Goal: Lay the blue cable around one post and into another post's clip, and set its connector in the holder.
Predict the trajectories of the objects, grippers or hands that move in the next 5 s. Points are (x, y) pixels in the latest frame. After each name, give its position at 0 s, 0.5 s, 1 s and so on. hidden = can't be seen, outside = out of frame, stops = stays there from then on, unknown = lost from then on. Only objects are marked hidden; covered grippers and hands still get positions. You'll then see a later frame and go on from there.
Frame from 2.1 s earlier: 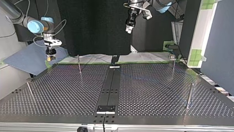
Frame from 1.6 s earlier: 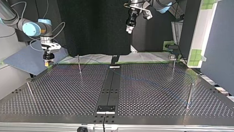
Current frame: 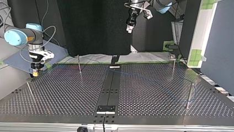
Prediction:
robot's right gripper: (38, 73) (38, 74) (34, 75) (26, 75) (26, 75) (30, 76) stops

